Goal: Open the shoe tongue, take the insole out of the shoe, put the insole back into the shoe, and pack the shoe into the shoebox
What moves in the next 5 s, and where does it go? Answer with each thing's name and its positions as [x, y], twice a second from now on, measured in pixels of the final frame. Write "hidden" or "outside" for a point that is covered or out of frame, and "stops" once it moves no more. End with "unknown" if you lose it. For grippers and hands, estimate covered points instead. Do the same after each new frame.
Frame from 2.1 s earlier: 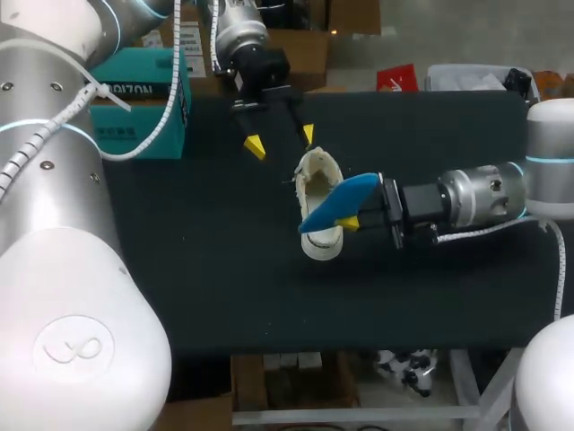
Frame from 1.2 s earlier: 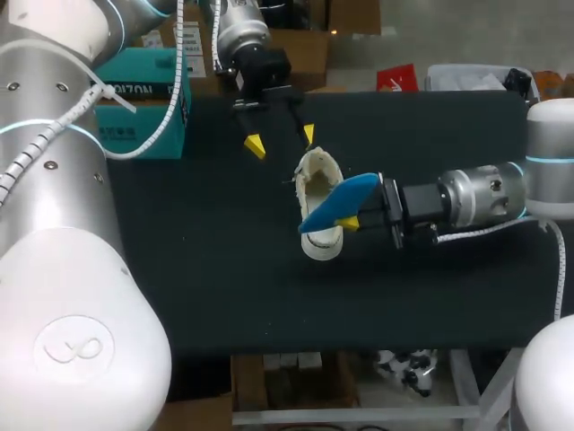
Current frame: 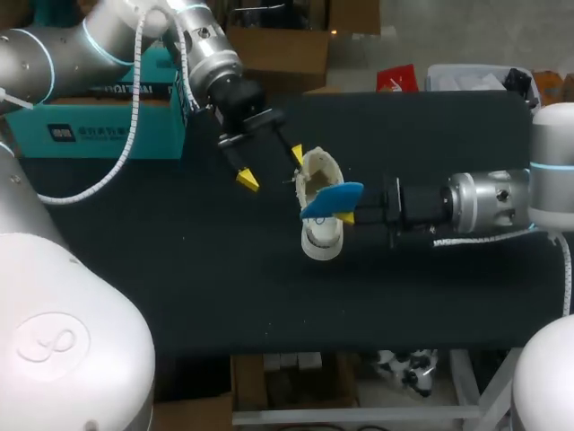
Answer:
blue and cream insole: [330, 201] [327, 203] [325, 203] [323, 204] [321, 207] [320, 209] stops
robot's left gripper: [277, 169] [281, 180] [301, 198] [308, 201] [310, 204] [308, 209] [307, 202] [309, 201] [308, 200] [306, 200] [300, 204]

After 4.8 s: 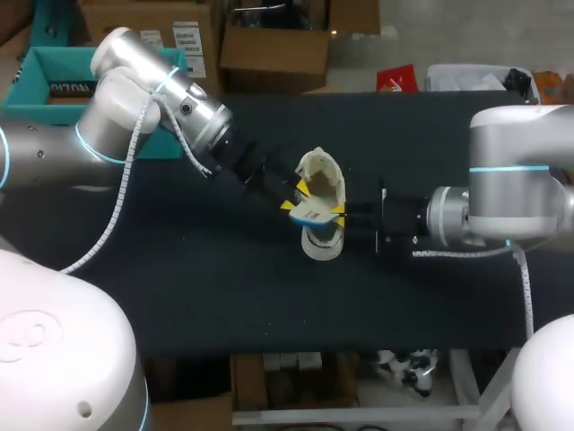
blue and cream insole: [315, 209] [318, 209] [319, 207] [324, 204] stops
robot's left gripper: [299, 198] [308, 206] [309, 206] [312, 202] [314, 199] [314, 208] [313, 208] [313, 204] [314, 202] [321, 208] [317, 209]

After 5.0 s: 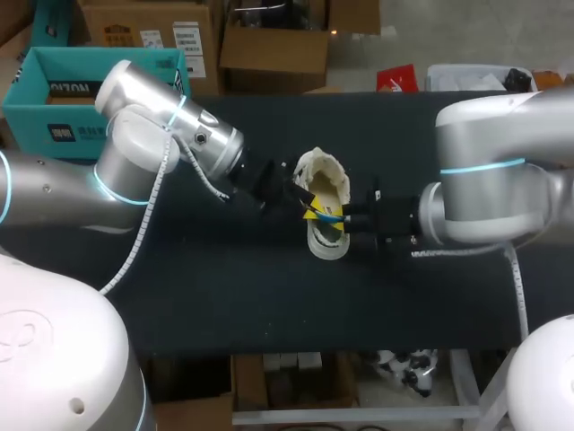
robot's left gripper: [317, 209] [314, 206] [309, 201] [296, 189] [270, 178] [258, 176] [258, 173] [260, 180] [261, 193] [250, 188] [245, 182]
robot's right gripper: [338, 222] [335, 217] [337, 219] [341, 223] [330, 221] [327, 223] [325, 228] [341, 217] [350, 217] [336, 218] [322, 227]

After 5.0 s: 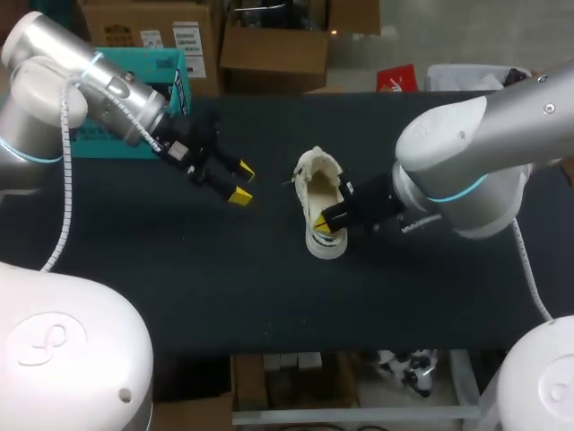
robot's left gripper: [245, 182] [250, 178] [256, 188] [256, 185] [262, 188] [269, 189] [277, 194] [296, 190] [300, 189] [303, 193] [306, 193]
robot's right gripper: [322, 227] [320, 229] [342, 222] [364, 210] [374, 207] [394, 194] [404, 190] [416, 194] [408, 198] [439, 196] [442, 193]

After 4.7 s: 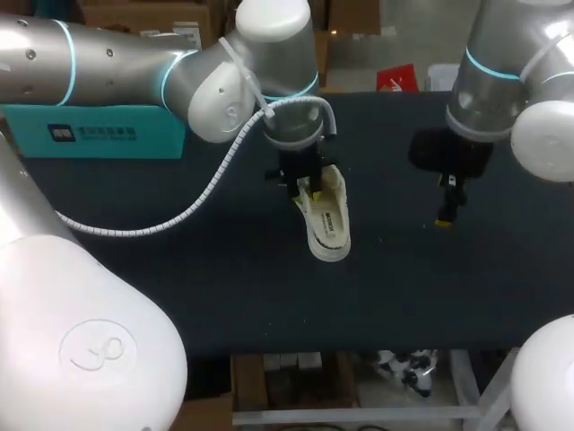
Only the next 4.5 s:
blue and cream insole: [326, 210] [309, 202] [291, 187] [244, 125] [167, 77] [122, 72] [106, 80] [91, 89] [108, 100] [113, 106]
black and white canvas shoe: [324, 207] [307, 198] [290, 183] [249, 118] [172, 69] [126, 63] [109, 72] [93, 82] [109, 95] [114, 101]
robot's left gripper: [305, 194] [306, 187] [276, 165] [235, 96] [143, 37] [88, 22] [79, 36] [76, 60] [94, 81] [100, 83]

